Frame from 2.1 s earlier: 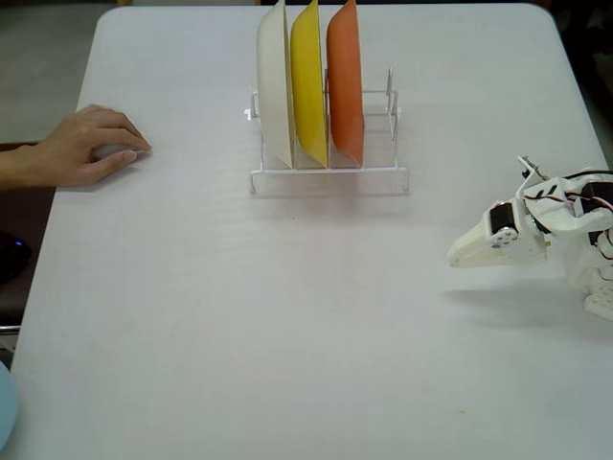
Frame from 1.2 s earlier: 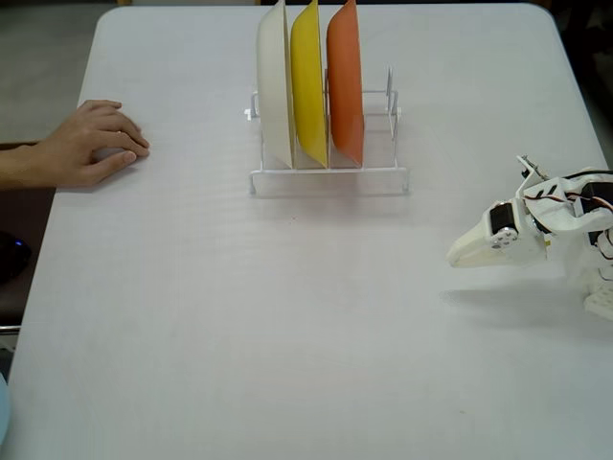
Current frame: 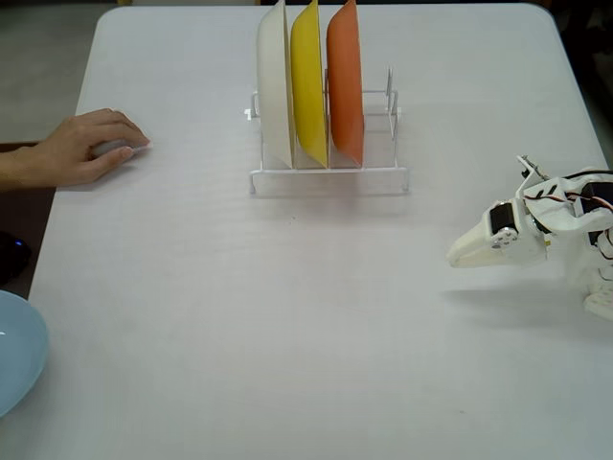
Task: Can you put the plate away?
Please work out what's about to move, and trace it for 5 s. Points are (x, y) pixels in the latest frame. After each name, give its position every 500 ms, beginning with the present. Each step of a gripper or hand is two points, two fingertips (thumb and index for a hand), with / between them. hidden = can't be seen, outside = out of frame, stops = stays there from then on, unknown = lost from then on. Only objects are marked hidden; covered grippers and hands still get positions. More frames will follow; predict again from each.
blue plate: (0, 362) (1, 374) (21, 366) (268, 255) (316, 255) (363, 255) (363, 258) stops
hand on the right: outside outside outside (208, 291)/(233, 314) (262, 281)/(279, 305) (315, 270)/(326, 295) (321, 278)/(329, 301) (326, 287)/(331, 307) stops
gripper: (449, 256)/(449, 256) (449, 256)/(449, 256) (449, 256)/(449, 256) (449, 256)/(449, 256) (449, 256)/(449, 256) (453, 256)/(453, 256) (431, 187)/(430, 187) (380, 197)/(379, 197) (334, 219)/(306, 199) (309, 236)/(276, 215) (313, 250)/(277, 228)

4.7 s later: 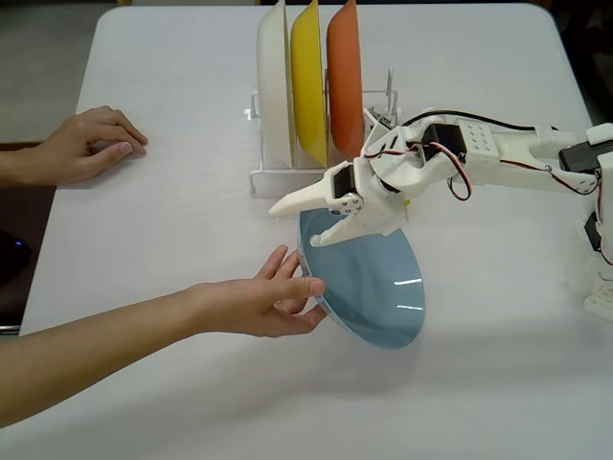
blue plate: (361, 262) (360, 262) (360, 245) (363, 203) (374, 156) (417, 89) (447, 36) (427, 42) (407, 49) (397, 69) (392, 82)
hand on the right: (322, 286)/(328, 307) (321, 286)/(327, 306) (314, 295)/(315, 304) (296, 317)/(288, 300) (282, 335)/(265, 297) outside outside outside outside outside outside
gripper: (310, 243)/(276, 220) (312, 254)/(276, 232) (308, 258)/(291, 246) (333, 193)/(332, 192) (416, 93)/(416, 92) (478, 52)/(478, 52) (508, 37)/(508, 37) (476, 19)/(475, 19) (425, 41)/(425, 41) (410, 61)/(410, 61) (398, 81)/(395, 81)

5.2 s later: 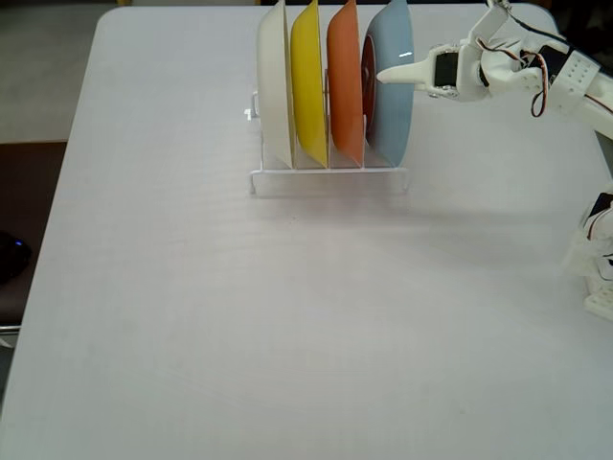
gripper: (397, 82)/(383, 79) (406, 111)/(371, 95) (425, 140)/(402, 116) (443, 220)/(427, 191) (440, 236)/(434, 224) (447, 248)/(447, 247) (446, 250)/(446, 250) stops

